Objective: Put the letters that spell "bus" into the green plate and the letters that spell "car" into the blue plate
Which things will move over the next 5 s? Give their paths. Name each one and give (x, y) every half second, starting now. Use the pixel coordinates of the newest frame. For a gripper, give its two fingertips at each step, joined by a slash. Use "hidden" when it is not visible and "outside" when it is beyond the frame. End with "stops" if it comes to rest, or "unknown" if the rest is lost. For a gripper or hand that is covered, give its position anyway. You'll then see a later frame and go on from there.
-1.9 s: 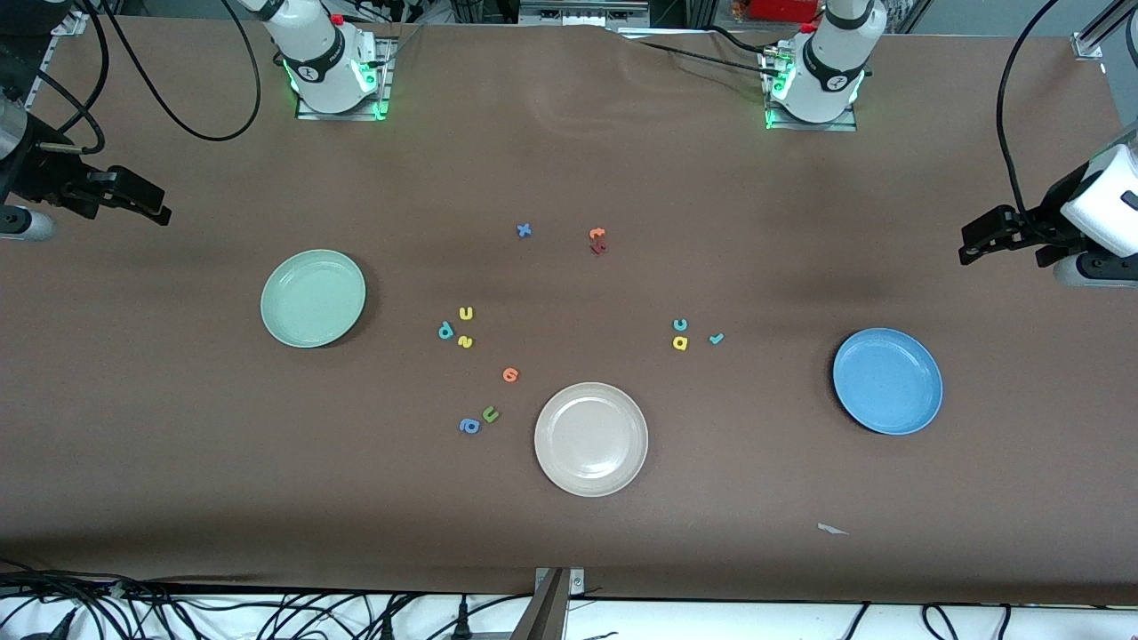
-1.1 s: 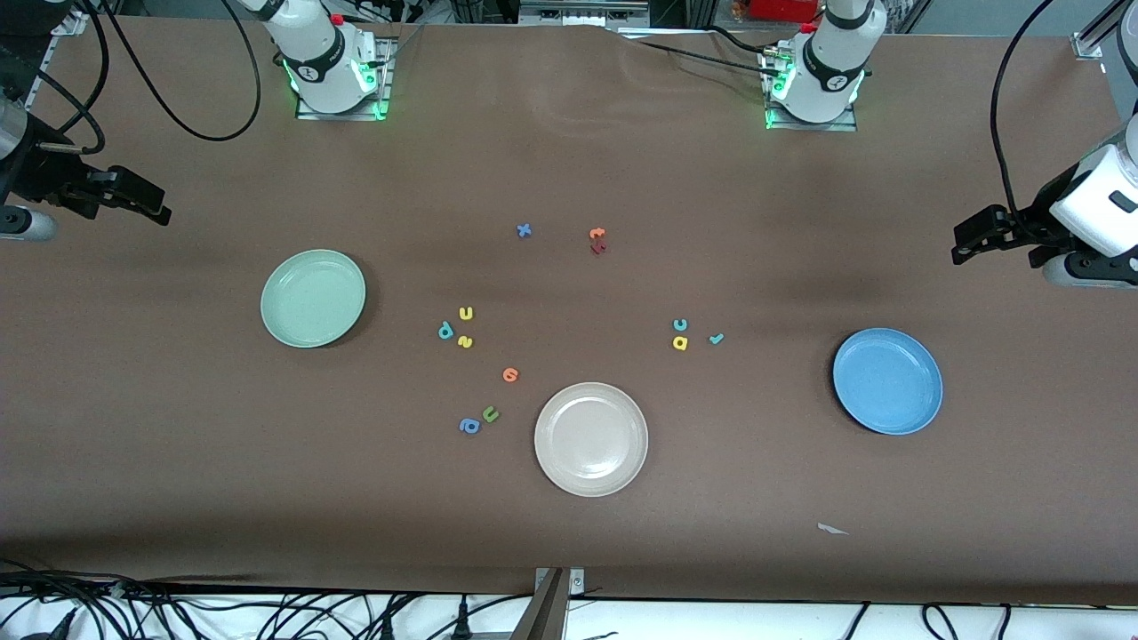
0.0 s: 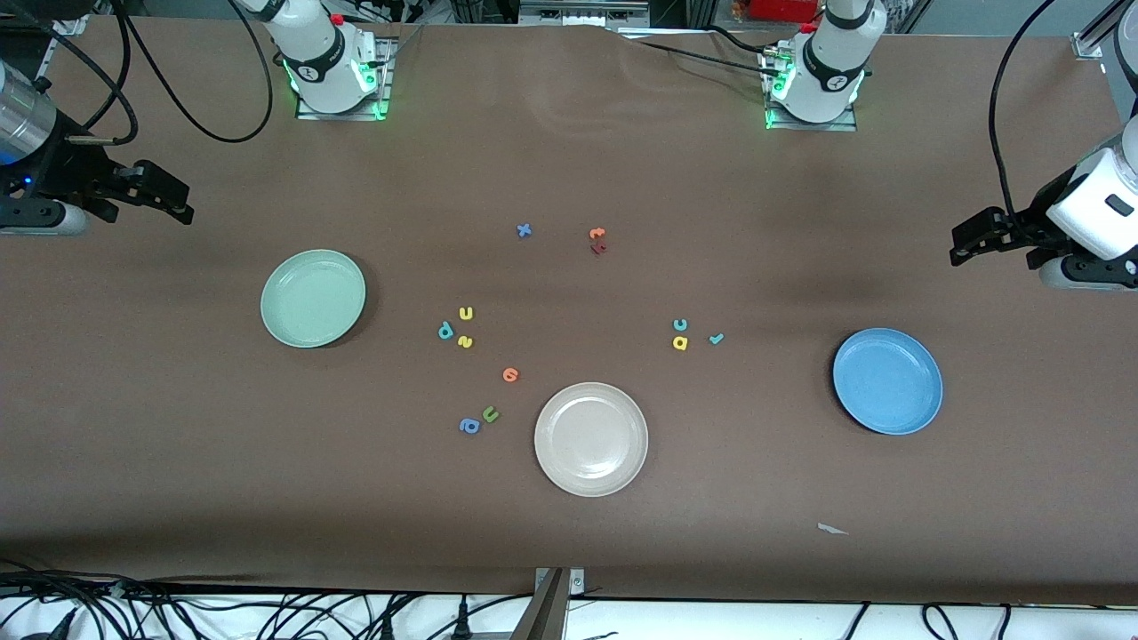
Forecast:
robot's left gripper: (955, 258)/(1025, 261) (957, 258)/(1028, 261) (961, 259)/(1031, 261) (962, 259)/(1033, 261) (962, 259)/(1032, 261) (962, 259)/(1032, 261) (961, 259)/(1032, 261) (960, 259)/(1030, 261) (959, 258)/(1029, 261) (940, 261)/(1009, 265) (821, 294)/(883, 305)
robot's right gripper: (119, 216)/(187, 218) (118, 220)/(187, 222) (116, 220)/(184, 222) (115, 220)/(183, 223) (115, 220)/(183, 223) (115, 220)/(183, 223) (114, 223)/(182, 226) (114, 223)/(182, 226) (160, 235)/(226, 235) (257, 257)/(320, 257) (365, 270)/(421, 278)

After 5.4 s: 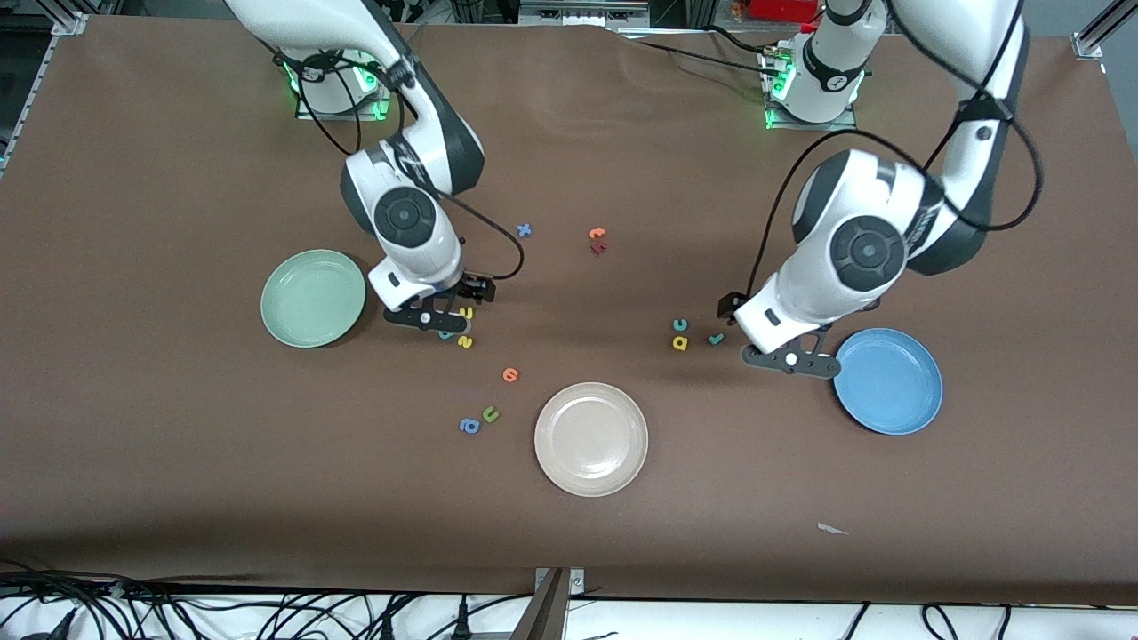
yellow letter u: (466, 313) (466, 313) (466, 313) (466, 313) (466, 313) (429, 318) hidden (324, 299) hidden (324, 299) (324, 299)
robot's left gripper: (731, 319)/(786, 328) (696, 346)/(745, 354) (661, 353)/(707, 358) (650, 351)/(692, 355) (657, 346)/(694, 349) (664, 345)/(690, 347) (668, 347)/(687, 349) (672, 349)/(686, 350) (734, 365)/(748, 365) (849, 377)/(864, 379) (856, 373)/(890, 381)
robot's right gripper: (429, 292)/(476, 300) (442, 305)/(480, 311) (457, 306)/(481, 310) (459, 311)/(481, 314) (464, 313)/(476, 315) (429, 318)/(441, 319) (327, 303)/(341, 301) (306, 287)/(335, 284) (338, 303)/(387, 293) (401, 333)/(445, 314) (424, 336)/(452, 320)

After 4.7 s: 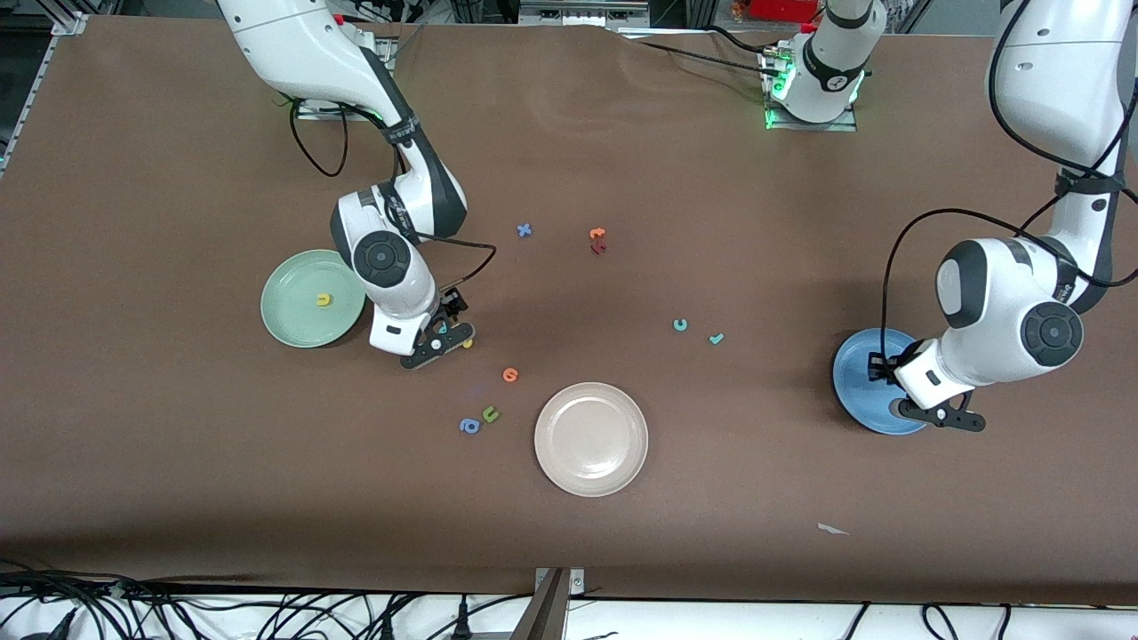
teal letter b: (446, 331) hidden hidden hidden hidden hidden (301, 297) stops
robot's left gripper: (871, 375)/(886, 378) (822, 372)/(866, 380) (726, 349)/(773, 351) (691, 332)/(731, 333) (695, 329)/(728, 330) (698, 330)/(722, 330) (703, 331)/(718, 331) (703, 334)/(720, 335) stops
robot's right gripper: (409, 340)/(450, 318) (428, 337)/(454, 322) (437, 335)/(449, 328) (413, 339)/(425, 332) (318, 323)/(330, 314) (286, 294)/(302, 281) (280, 315)/(320, 287) (381, 323)/(430, 315) (433, 334)/(468, 343) (452, 336)/(477, 342) (458, 340)/(470, 343)

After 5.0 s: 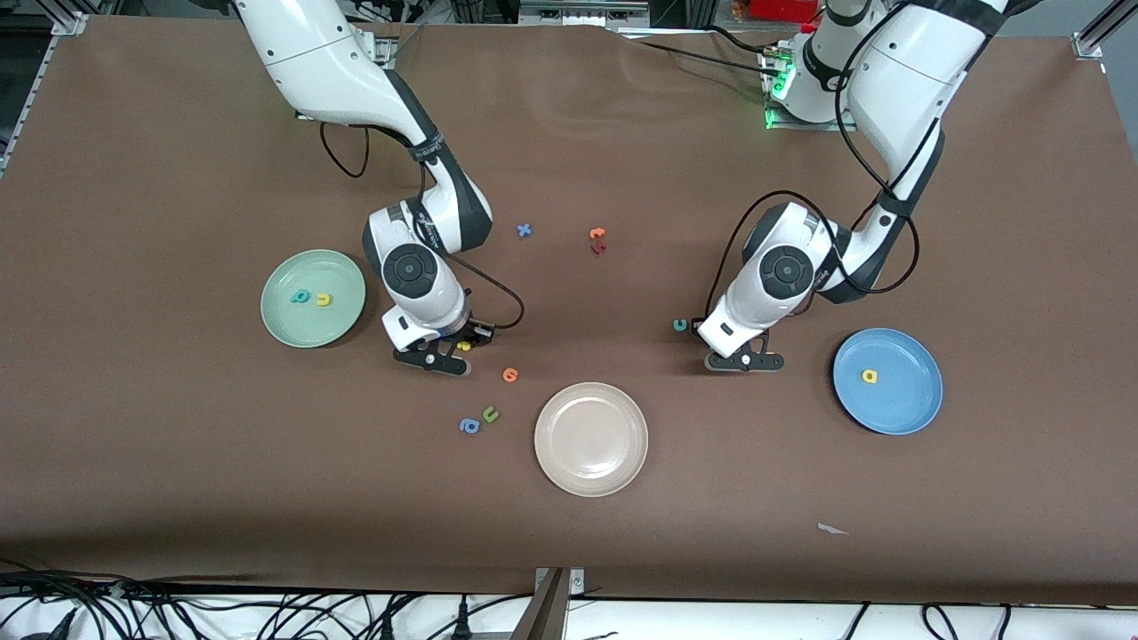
yellow letter s: (464, 345) (408, 341) (322, 316) hidden hidden hidden hidden (309, 293) stops
robot's left gripper: (711, 338)/(716, 338) (711, 338)/(716, 338) (746, 347)/(752, 347) (863, 364)/(868, 365) (829, 361)/(866, 367) (708, 336)/(755, 338) (656, 322)/(700, 321) (660, 329)/(696, 327) (666, 329)/(689, 328) stops
robot's right gripper: (458, 340)/(471, 343) (402, 336)/(416, 337) (301, 311)/(315, 308) (300, 299)/(322, 295) (266, 319)/(317, 308) (249, 306)/(307, 299) (109, 248)/(179, 245) (95, 230)/(164, 230) stops

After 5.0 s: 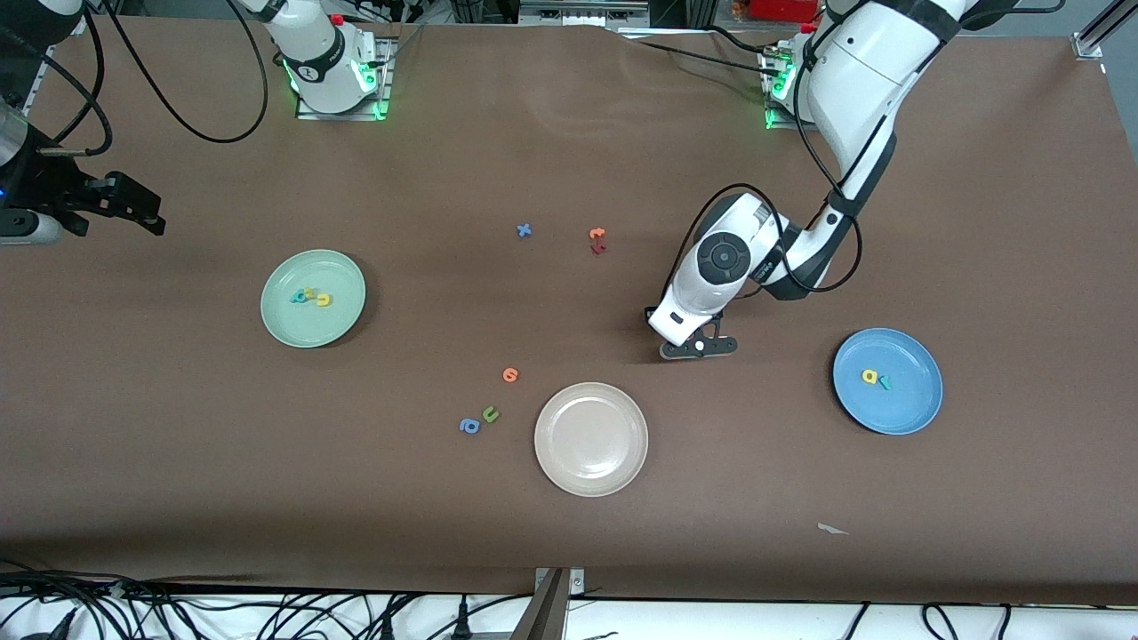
robot's left gripper: (663, 325)/(682, 324) (667, 325)/(681, 324) (668, 325)/(681, 324) (725, 353)/(740, 352) (837, 377)/(852, 377) (872, 378)/(891, 379) (868, 383)/(919, 388) (885, 374)/(940, 379) (920, 345)/(978, 351) (945, 307)/(1005, 308) (974, 251)/(1045, 253)

